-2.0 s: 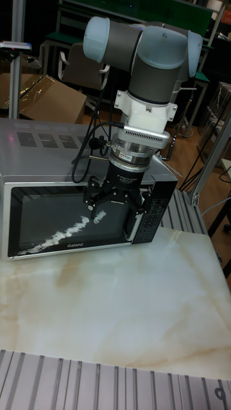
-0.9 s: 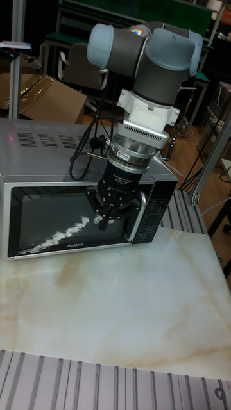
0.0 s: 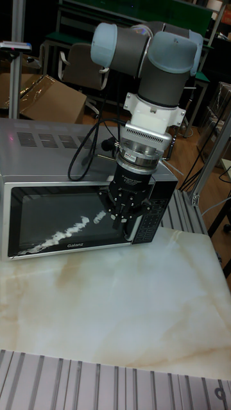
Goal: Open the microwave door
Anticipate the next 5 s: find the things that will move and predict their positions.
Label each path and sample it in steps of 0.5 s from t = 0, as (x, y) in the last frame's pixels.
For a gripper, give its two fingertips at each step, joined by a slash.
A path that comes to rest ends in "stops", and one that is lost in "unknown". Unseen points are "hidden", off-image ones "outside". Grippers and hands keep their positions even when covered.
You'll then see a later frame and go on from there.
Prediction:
black two-finger gripper: (114, 228)/(117, 228) (120, 225)/(123, 225) (126, 222)/(128, 222) (130, 218)/(133, 219) (133, 217)/(135, 218) (132, 217)/(135, 218) (132, 217)/(134, 218) (132, 218)/(135, 218) (132, 218)/(135, 218) (135, 217)/(137, 217) (140, 215)/(142, 215)

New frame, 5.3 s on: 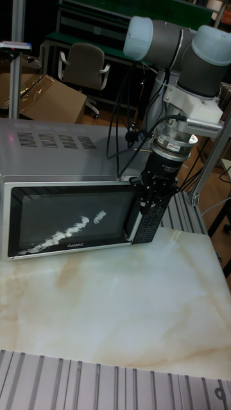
black two-finger gripper: (143, 214)/(145, 214) (145, 211)/(147, 211) (145, 210)/(148, 210) (142, 207)/(152, 208) (137, 204)/(156, 205) (138, 204)/(156, 205) (137, 204)/(154, 205) (138, 204)/(151, 205) (139, 205)/(149, 205) (139, 206)/(149, 206) (135, 204)/(147, 205)

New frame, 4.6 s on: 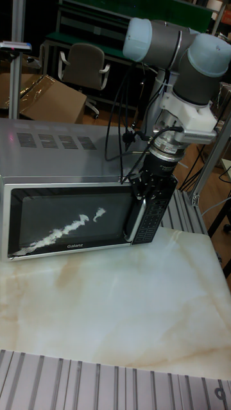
black two-finger gripper: (139, 206)/(149, 206) (134, 204)/(147, 204) (129, 201)/(145, 202) (129, 198)/(146, 200) (130, 196)/(148, 198) (132, 199)/(150, 200) (134, 202)/(152, 203) (134, 204)/(152, 205) (134, 206)/(151, 206) (135, 207)/(150, 208) (135, 208)/(149, 209)

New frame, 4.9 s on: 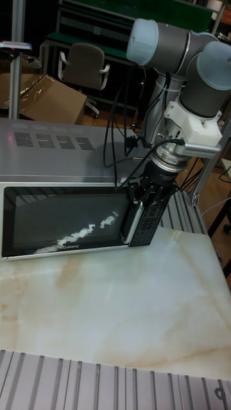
black two-finger gripper: (135, 208)/(149, 209) (135, 209)/(147, 210) (136, 210)/(146, 210) (137, 211)/(147, 212) (137, 213)/(148, 214) (136, 212)/(148, 214) (132, 211)/(148, 213) (135, 211)/(148, 214) (136, 212)/(149, 214) (133, 211)/(151, 213) (133, 209)/(153, 211)

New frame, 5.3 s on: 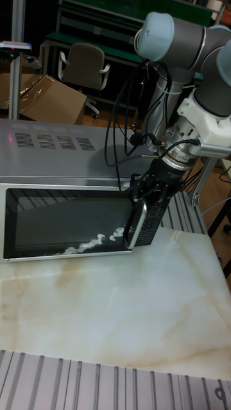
microwave door with silver handle: (70, 219) (70, 219) (70, 219) (71, 220) (73, 223) (74, 226) (74, 226) (74, 227) (75, 229) (75, 231) (76, 236)
black two-finger gripper: (135, 206)/(155, 209) (139, 199)/(155, 201) (141, 191)/(152, 192) (140, 183)/(144, 184) (140, 181)/(143, 182) (140, 183)/(143, 184) (138, 194)/(141, 195) (138, 202)/(140, 203) (139, 204)/(141, 205) (140, 208)/(143, 209) (142, 217)/(145, 218)

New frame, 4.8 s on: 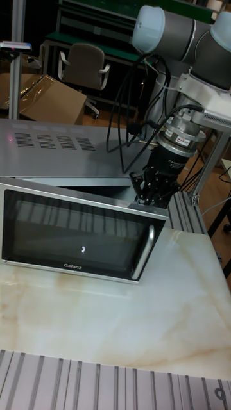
microwave door with silver handle: (75, 233) (76, 240) (76, 244) (76, 244) (75, 247) (75, 250) (75, 248) (75, 246) stops
black two-finger gripper: (141, 213)/(144, 213) (143, 224)/(146, 225) (146, 229)/(149, 230) (148, 228)/(151, 229) (144, 232)/(147, 233) (137, 238)/(140, 239) (140, 233)/(143, 234) (143, 228)/(145, 229) (144, 224)/(147, 224) (140, 222)/(143, 223) (138, 221)/(141, 222)

